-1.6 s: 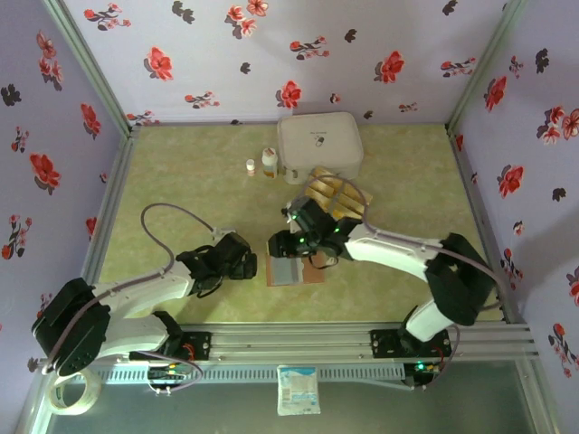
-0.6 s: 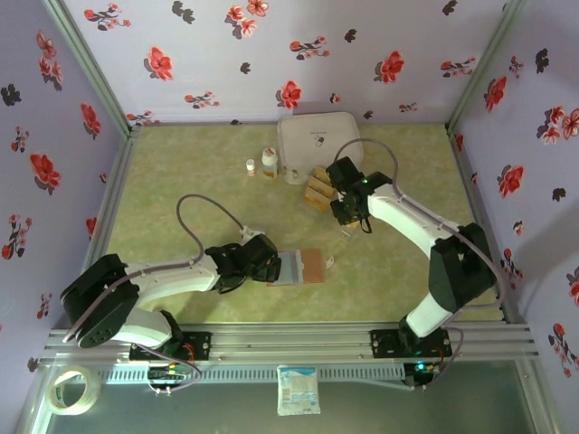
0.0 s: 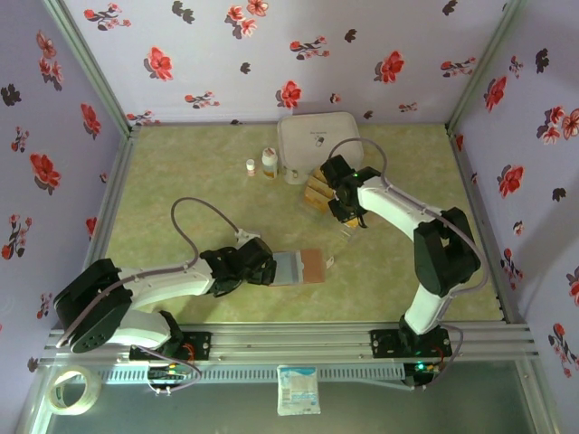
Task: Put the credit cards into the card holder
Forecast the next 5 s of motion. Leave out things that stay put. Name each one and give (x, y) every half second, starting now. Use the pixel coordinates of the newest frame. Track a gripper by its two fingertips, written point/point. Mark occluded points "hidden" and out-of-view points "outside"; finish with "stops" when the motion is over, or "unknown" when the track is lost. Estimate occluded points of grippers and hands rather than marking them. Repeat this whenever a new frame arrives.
robot's right gripper: (347, 214)/(354, 210) (348, 213)/(352, 211) (347, 212)/(351, 210) (347, 211)/(349, 209) (343, 213)/(349, 209) (341, 209)/(348, 205) (343, 210)/(347, 208) (342, 211)/(349, 207) (343, 213)/(349, 208) (339, 215)/(343, 212) (341, 214)/(343, 212)

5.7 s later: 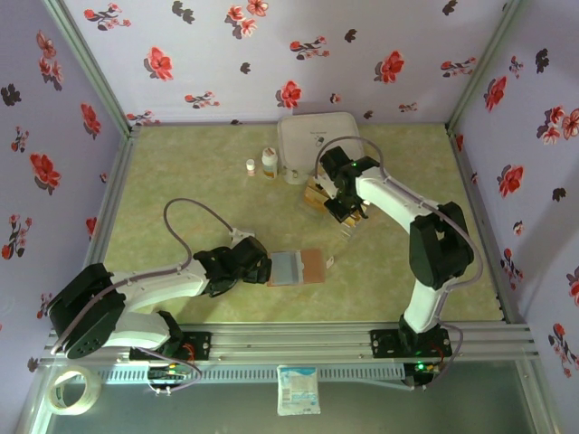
gold credit card: (344, 215) (337, 209) (324, 225) (317, 237) (313, 243) (309, 247) (304, 252) (300, 257) (298, 258) stops
robot's left gripper: (232, 260)/(263, 264) (232, 260)/(264, 264) (243, 258)/(274, 266) (245, 258)/(276, 267) (244, 259)/(275, 268) (240, 259)/(271, 267) (238, 261)/(270, 268) stops
robot's right gripper: (343, 212)/(343, 212) (340, 200)/(340, 200) (330, 223)/(330, 223) (324, 239)/(324, 239) (322, 242)/(322, 242) (317, 247)/(317, 247) (312, 251)/(312, 251) (307, 257)/(307, 257) (305, 257)/(305, 257) stops

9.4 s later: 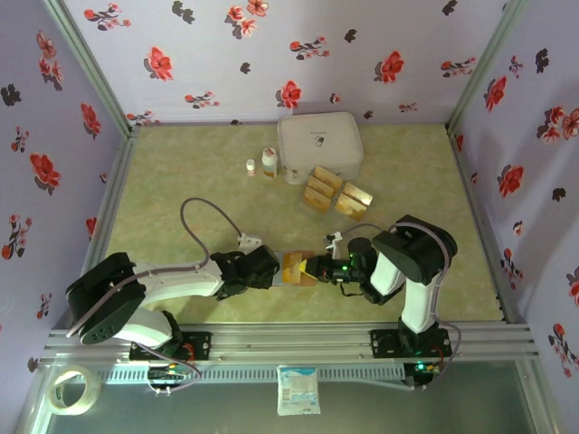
robot's right gripper: (300, 268)/(300, 268) (300, 268)/(300, 268) (302, 270)/(302, 270) (301, 270)/(301, 270) (299, 269)/(299, 270) (298, 266)/(306, 268) (303, 257)/(314, 258) (319, 259)/(319, 259) (317, 267)/(317, 267) (308, 267)/(308, 267) (296, 265)/(296, 265)

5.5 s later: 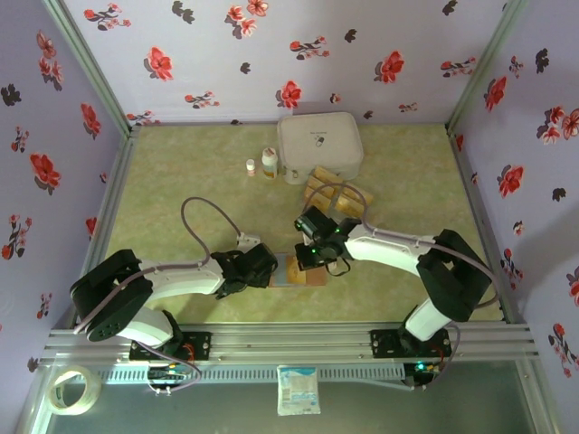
gold credit card: (295, 269) (292, 269) (288, 269) (284, 269) stops
robot's left gripper: (231, 262)/(262, 269) (231, 263)/(262, 269) (231, 263)/(263, 269) (232, 263)/(263, 269) (227, 264)/(258, 269) (226, 265)/(257, 269) (229, 264)/(261, 269) (230, 264)/(261, 269) (224, 265)/(256, 269) (207, 251)/(241, 251) (221, 248)/(253, 247)
robot's right gripper: (303, 261)/(303, 261) (310, 268)/(310, 268) (302, 267)/(302, 267) (294, 266)/(294, 266) (292, 262)/(292, 262) (296, 267)/(296, 267) (296, 269)/(296, 269) (292, 268)/(292, 268) (290, 263)/(303, 261) (310, 231)/(343, 227) (323, 251)/(352, 249)

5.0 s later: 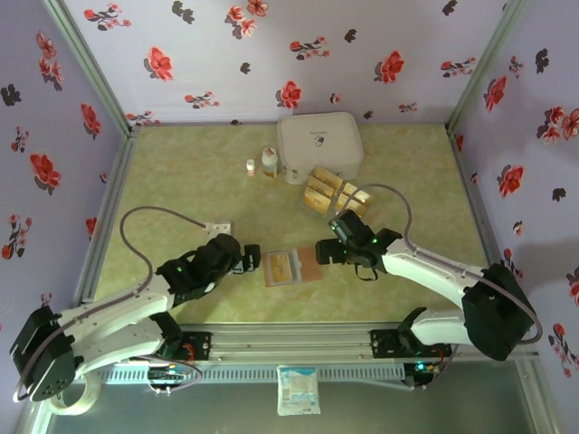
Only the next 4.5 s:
robot's left gripper: (221, 249)/(253, 247) (244, 256)/(273, 256) (254, 258)/(282, 259) (260, 258)/(288, 259) (263, 258)/(291, 259) (285, 247)/(312, 250) (307, 248)/(332, 251) (302, 253)/(328, 253) (281, 230)/(309, 229) (240, 231)/(269, 225)
robot's right gripper: (323, 251)/(352, 249) (324, 253)/(338, 252) (329, 255)/(332, 255) (330, 258)/(330, 258) (329, 260)/(329, 260) (327, 260)/(327, 260) (333, 261)/(343, 261) (338, 256)/(348, 257) (326, 259)/(332, 260) (287, 262)/(288, 262)

